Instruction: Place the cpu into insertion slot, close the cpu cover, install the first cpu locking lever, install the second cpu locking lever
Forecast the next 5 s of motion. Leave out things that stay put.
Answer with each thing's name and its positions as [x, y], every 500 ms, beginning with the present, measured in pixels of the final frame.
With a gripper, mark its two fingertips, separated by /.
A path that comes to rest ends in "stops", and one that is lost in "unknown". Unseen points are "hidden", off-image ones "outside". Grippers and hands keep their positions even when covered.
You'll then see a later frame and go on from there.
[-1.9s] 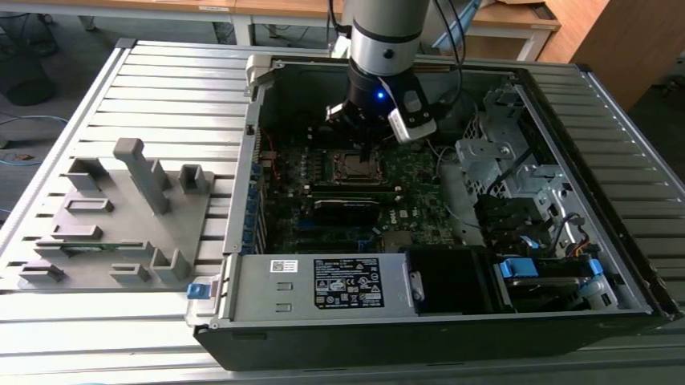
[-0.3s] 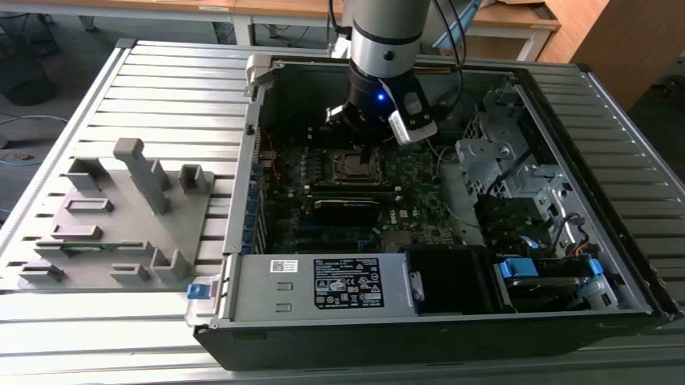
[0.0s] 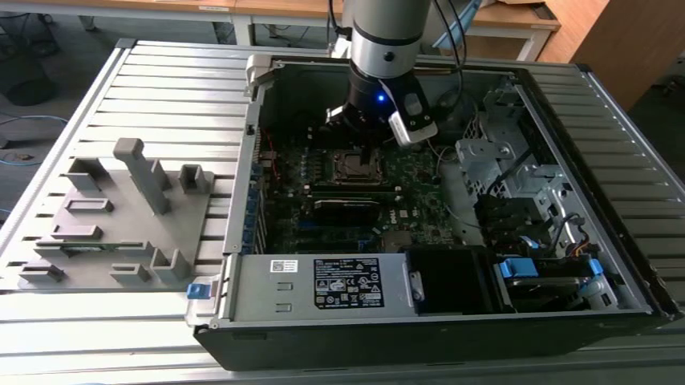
gripper: [369, 160]/[368, 160] [369, 161]/[369, 161] [369, 162]/[369, 162] [366, 164]/[366, 164] [364, 166]/[364, 166] [362, 168]/[362, 168] [357, 170]/[357, 170] [353, 173]/[353, 173] stops

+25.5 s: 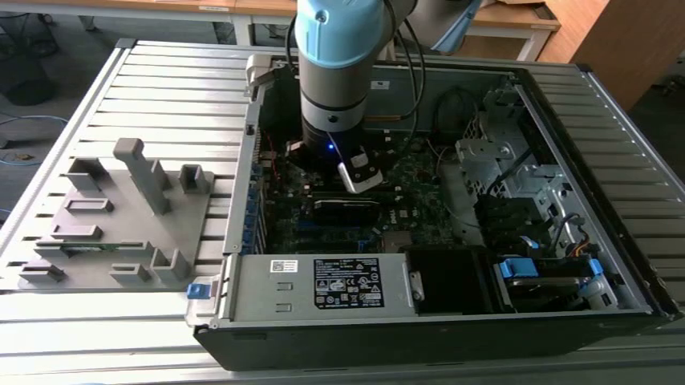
gripper: [334, 182]/[334, 182] [334, 180]/[334, 180] [335, 177]/[334, 177] [335, 176]/[335, 176] [340, 175]/[339, 175] [345, 175]/[345, 175] [346, 172]/[345, 172] [346, 169]/[345, 169] [347, 169]/[346, 169] [352, 168]/[352, 168] [358, 168]/[358, 168]

